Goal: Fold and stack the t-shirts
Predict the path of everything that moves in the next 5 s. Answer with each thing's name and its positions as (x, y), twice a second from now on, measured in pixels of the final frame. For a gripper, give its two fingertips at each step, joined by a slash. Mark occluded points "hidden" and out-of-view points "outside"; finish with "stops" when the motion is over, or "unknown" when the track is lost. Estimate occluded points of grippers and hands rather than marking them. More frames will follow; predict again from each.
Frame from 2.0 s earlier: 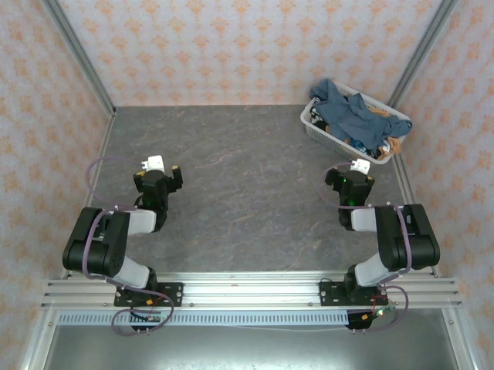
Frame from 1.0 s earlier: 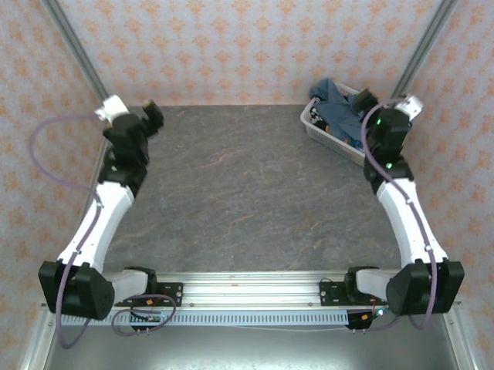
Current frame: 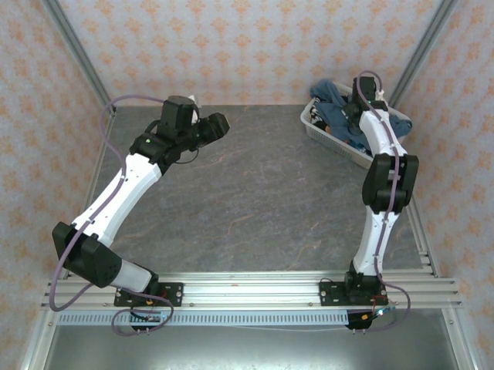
blue t-shirt: (357, 118) (314, 148) (271, 179) (244, 199) (244, 200) (244, 200) (245, 187) (249, 167) (247, 181) (246, 188) (247, 188)
robot's left gripper: (210, 131)/(225, 123) (208, 134)/(222, 127) (175, 139)/(193, 130) (183, 174)/(201, 167) (229, 175)/(249, 172) (236, 164)/(253, 164) (238, 148)/(238, 148) (204, 122)/(221, 116) (203, 162)/(220, 155) (246, 169)/(264, 161) (269, 182)/(288, 173)
robot's right gripper: (354, 117)/(354, 117) (365, 54)/(365, 54) (286, 78)/(286, 78) (282, 183)/(300, 189) (295, 190)/(309, 199) (302, 209)/(302, 209) (318, 143)/(318, 143) (327, 94)/(327, 94) (329, 174)/(329, 174) (319, 196)/(319, 196) (313, 219)/(313, 219)

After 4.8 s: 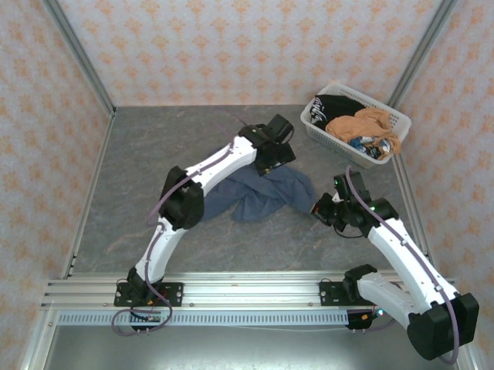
blue t-shirt: (246, 189) (247, 187) (245, 191) (246, 192) (247, 193) (246, 193) (242, 191) (256, 139) (255, 111) (204, 125) (195, 141)
robot's left gripper: (268, 169)/(287, 159) (272, 178)/(284, 173) (261, 178)/(263, 177) (238, 212)/(251, 204) (222, 198)/(241, 181) (243, 213)/(255, 203) (229, 169)/(229, 169) (242, 71)/(242, 71) (227, 15)/(227, 15) (179, 76)/(179, 76) (216, 176)/(216, 176)
robot's right gripper: (314, 213)/(314, 213) (321, 230)/(321, 230) (334, 230)/(334, 230) (332, 227)/(332, 227) (331, 228)/(331, 228) (322, 232)/(322, 232) (310, 207)/(310, 207) (336, 113)/(336, 113) (384, 21)/(384, 21) (261, 114)/(261, 114) (261, 164)/(267, 167)

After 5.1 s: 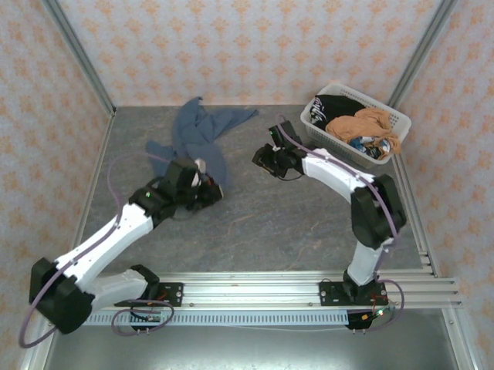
blue t-shirt: (197, 143) (190, 180) (216, 177) (234, 181) (238, 187) stops
robot's left gripper: (220, 193)/(220, 193) (176, 235)/(176, 235) (158, 230)/(158, 230) (153, 193)/(153, 193) (192, 194)/(208, 191) (228, 202)/(244, 205) (226, 201)/(230, 202) (225, 196)/(240, 198) (228, 197)/(232, 198) (209, 186)/(209, 186) (200, 201)/(200, 201)
robot's right gripper: (255, 162)/(264, 167) (216, 142)/(229, 151) (242, 161)/(242, 161) (280, 195)/(281, 195) (300, 174)/(311, 185) (308, 173)/(322, 186) (309, 174)/(323, 187) (309, 174)/(323, 186) (309, 175)/(323, 187) (313, 165)/(324, 177) (311, 166)/(318, 175)

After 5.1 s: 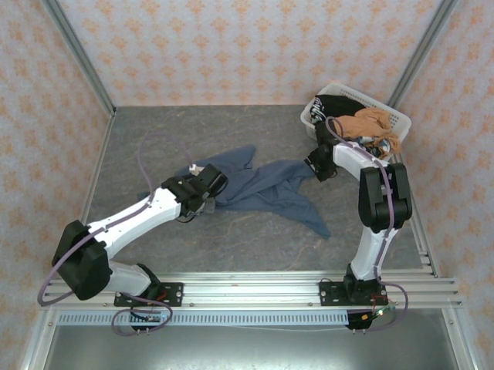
blue t-shirt: (235, 189) (235, 189) (237, 183) (234, 169) (225, 144) (194, 83) (219, 129) (237, 190) (234, 186) (236, 190) (236, 195)
robot's left gripper: (200, 201)/(200, 201) (193, 197)/(193, 197) (173, 178)/(173, 178) (132, 150)/(132, 150) (108, 84)/(108, 84) (96, 31)/(96, 31) (140, 169)/(140, 169) (163, 231)/(163, 231) (168, 208)/(168, 208) (160, 223)/(160, 223) (169, 236)/(169, 236)
robot's right gripper: (311, 166)/(318, 175) (310, 169)/(316, 177) (314, 155)/(314, 155) (327, 126)/(327, 126) (298, 74)/(298, 74) (303, 22)/(303, 22) (302, 110)/(302, 110) (328, 198)/(328, 198) (316, 173)/(316, 173) (332, 205)/(332, 205) (336, 239)/(336, 239)

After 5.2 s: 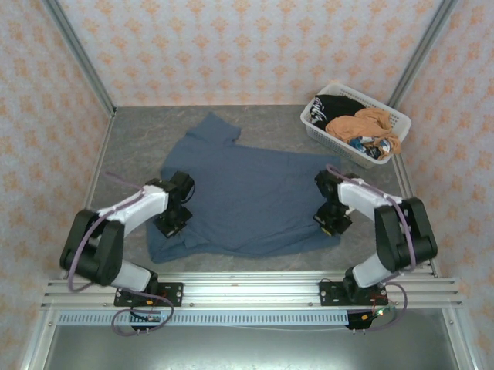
blue t-shirt: (236, 196) (224, 174) (209, 154) (224, 170) (229, 180) (229, 183) (229, 183) (217, 180) (210, 173) (217, 165) (220, 165)
robot's left gripper: (176, 230)/(176, 230) (174, 204)/(174, 204) (164, 184)/(164, 184) (161, 232)/(161, 232) (147, 241)/(147, 241) (160, 250)/(163, 248) (168, 190)/(177, 181) (175, 161)/(182, 154) (144, 163)/(149, 154) (165, 149)/(173, 138) (160, 221)/(166, 215)
robot's right gripper: (329, 232)/(329, 232) (303, 191)/(303, 191) (278, 161)/(278, 161) (318, 216)/(318, 216) (330, 237)/(330, 237) (337, 230)/(345, 236) (306, 197)/(315, 203) (281, 174)/(288, 179) (257, 163)/(265, 168) (275, 150)/(285, 156) (291, 169)/(302, 175)

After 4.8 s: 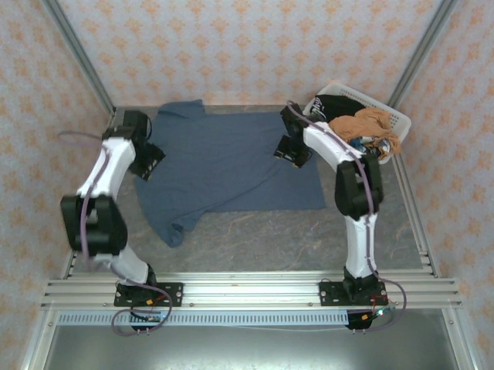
blue t-shirt: (221, 164) (220, 165) (219, 166) (218, 167) (218, 169) (218, 169) (222, 169) (227, 169) stops
robot's left gripper: (150, 174)/(159, 163) (168, 247)/(176, 238) (170, 248)/(175, 244) (159, 245)/(159, 245) (159, 252)/(168, 245) (172, 253)/(181, 247) (173, 253)/(174, 252) (189, 258)/(197, 258) (188, 264)/(192, 260) (195, 261)/(200, 255) (183, 249)/(183, 249)
robot's right gripper: (280, 157)/(293, 163) (299, 199)/(310, 205) (299, 197)/(310, 204) (300, 197)/(311, 203) (300, 198)/(311, 205) (297, 193)/(307, 199) (305, 194)/(314, 199) (321, 189)/(329, 193) (324, 190)/(332, 194) (324, 192)/(332, 196) (327, 191)/(338, 198)

